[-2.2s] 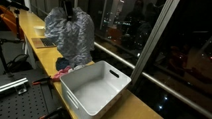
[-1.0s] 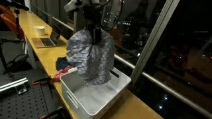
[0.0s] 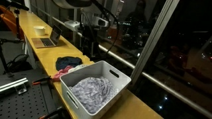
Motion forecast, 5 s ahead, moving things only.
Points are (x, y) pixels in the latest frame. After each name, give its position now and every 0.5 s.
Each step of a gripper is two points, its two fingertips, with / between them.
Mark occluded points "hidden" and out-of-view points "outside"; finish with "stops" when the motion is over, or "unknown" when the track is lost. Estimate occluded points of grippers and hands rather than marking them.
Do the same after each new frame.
pink cloth: (63, 74) (63, 74) (63, 74) (63, 74) (63, 74) (63, 74) (62, 72) (61, 69) (63, 67) (66, 65) (65, 59)
off-white cloth: (78, 69) (78, 69) (78, 69) (78, 69) (78, 69) (78, 70) (76, 69) (75, 67) (78, 62) (81, 57) (84, 47)
dark navy garment: (68, 63) (68, 63) (68, 63) (68, 63) (68, 63) (68, 63) (66, 62) (63, 59) stops
gripper: (92, 61)/(85, 56) (76, 52)/(70, 49) (71, 52)/(65, 50) (76, 57)/(70, 55) (83, 65)/(77, 63) (87, 75)/(80, 71) (83, 74)/(77, 70) (77, 69)/(74, 67) (75, 66)/(73, 65) (79, 59)/(78, 58) (80, 48)/(79, 48)

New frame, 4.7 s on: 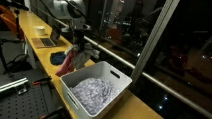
pink cloth: (67, 64) (64, 53) (75, 40) (87, 50) (92, 69) (95, 91) (96, 95) stops
off-white cloth: (82, 55) (85, 40) (107, 21) (114, 34) (113, 61) (110, 89) (110, 95) stops
gripper: (80, 55)/(79, 54) (81, 41)/(80, 41) (98, 18)/(97, 19) (110, 32)/(108, 33) (109, 52)/(102, 50) (89, 44)/(82, 43) (75, 45)/(70, 43) (71, 54)/(67, 49) (64, 60)/(62, 54) (64, 64)/(62, 59) (65, 64)/(64, 62)

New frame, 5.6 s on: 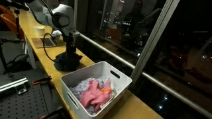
dark navy garment: (68, 62) (72, 57) (78, 43) (92, 35) (97, 45) (101, 56) (104, 67) (104, 78) (104, 81) stops
gripper: (69, 56)/(69, 56) (76, 42)/(76, 42) (87, 12)/(87, 12) outside outside (119, 25)/(119, 25) (116, 43)/(114, 41) (105, 40)/(101, 37) (83, 41)/(76, 39) (81, 50)/(72, 49) (87, 60)/(76, 60)

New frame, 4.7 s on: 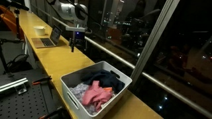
small grey sock: hidden hidden hidden hidden hidden hidden (87, 51) (97, 52) (100, 76) (101, 80) (101, 80)
gripper: (83, 53)/(73, 52) (88, 64)/(77, 64) (90, 70)/(80, 71) (88, 76)/(78, 76) (85, 80)/(80, 80) (84, 68)/(83, 69) (91, 50)/(91, 50) (105, 46)/(103, 47) (110, 52)/(98, 53) (107, 52)/(92, 52) (107, 52)/(92, 52)

